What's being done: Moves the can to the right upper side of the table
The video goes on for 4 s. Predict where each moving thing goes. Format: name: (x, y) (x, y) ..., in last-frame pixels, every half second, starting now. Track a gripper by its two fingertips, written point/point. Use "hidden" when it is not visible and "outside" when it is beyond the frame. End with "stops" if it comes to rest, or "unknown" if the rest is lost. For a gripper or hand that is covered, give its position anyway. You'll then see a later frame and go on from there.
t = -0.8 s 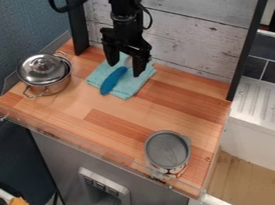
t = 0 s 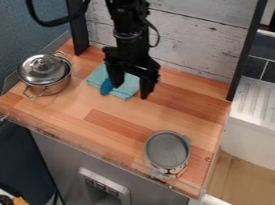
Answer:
gray-lidded can: (168, 155) (168, 155) (168, 155) (168, 154) (168, 149) (173, 134) (180, 110) (186, 95) (187, 91)
black robot gripper: (117, 87)/(144, 99) (124, 116)/(155, 132) (131, 146)/(167, 166) (137, 169)/(176, 191) (141, 166)/(177, 185) (149, 151)/(183, 165) (159, 125)/(192, 136) (165, 107)/(198, 116) (165, 102)/(197, 112)

